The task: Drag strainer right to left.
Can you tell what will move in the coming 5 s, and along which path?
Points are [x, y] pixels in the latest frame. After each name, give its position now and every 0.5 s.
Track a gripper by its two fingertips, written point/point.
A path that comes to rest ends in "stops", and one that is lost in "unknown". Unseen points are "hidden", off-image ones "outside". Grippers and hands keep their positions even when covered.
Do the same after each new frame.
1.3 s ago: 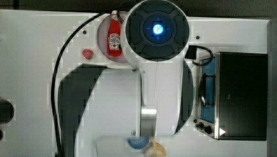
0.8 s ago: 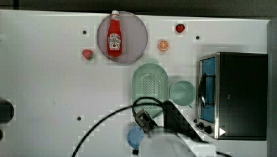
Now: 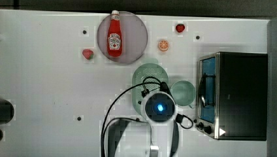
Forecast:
green oval strainer: [150, 90] [150, 90] [143, 92] [142, 93] [139, 95] [123, 95] [110, 93] [97, 91] [83, 89] [73, 91] [63, 93]
gripper: [155, 119]/[147, 99] [143, 102]/[138, 83] [136, 102]/[134, 84] [136, 102]/[134, 85] [128, 103]/[127, 86] [110, 104]/[108, 87] [97, 103]/[97, 86] [87, 101]/[86, 84] [77, 99]/[78, 81] [60, 100]/[61, 83] [52, 102]/[53, 84]

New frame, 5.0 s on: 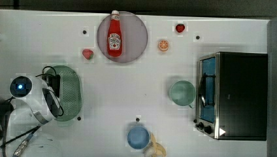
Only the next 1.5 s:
green oval strainer: [64, 93] [60, 92] [57, 92] [57, 92]
gripper: [52, 102]/[53, 84] [49, 100]/[50, 83] [52, 104]/[53, 86] [60, 93]/[54, 72]

